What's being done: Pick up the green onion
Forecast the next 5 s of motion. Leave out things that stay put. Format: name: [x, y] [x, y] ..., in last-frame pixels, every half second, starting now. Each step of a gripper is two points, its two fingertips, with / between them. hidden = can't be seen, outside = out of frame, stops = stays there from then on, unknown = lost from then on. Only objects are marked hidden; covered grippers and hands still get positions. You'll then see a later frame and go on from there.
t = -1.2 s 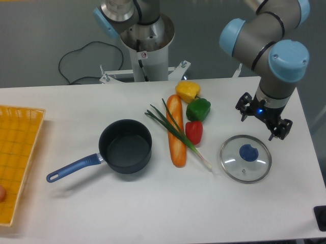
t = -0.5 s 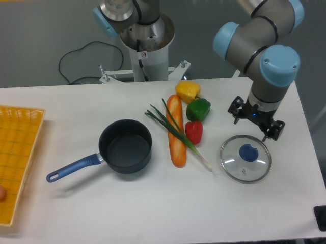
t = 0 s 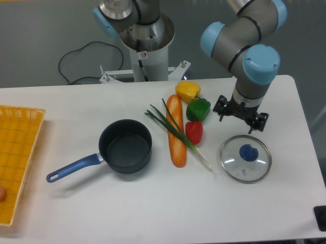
gripper: [249, 130]/[223, 119] [236, 131]/[209, 127] [227, 132]/[200, 133] [217, 137]/[192, 142] [209, 144]/[187, 152] [209, 146]/[188, 154] [207, 150]/[189, 158] [205, 151]/[190, 159] [202, 153]/[194, 158] [200, 155]/[197, 157] [203, 158]/[201, 159]

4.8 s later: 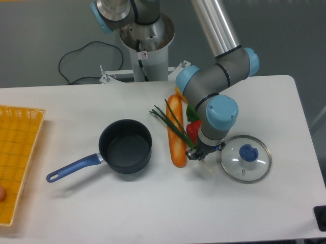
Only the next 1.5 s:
green onion: [180, 135] [179, 138] [171, 142] [167, 143]
gripper: [200, 156]/[198, 157] [202, 158]/[199, 160] [190, 162]/[187, 163] [176, 165]/[172, 166]

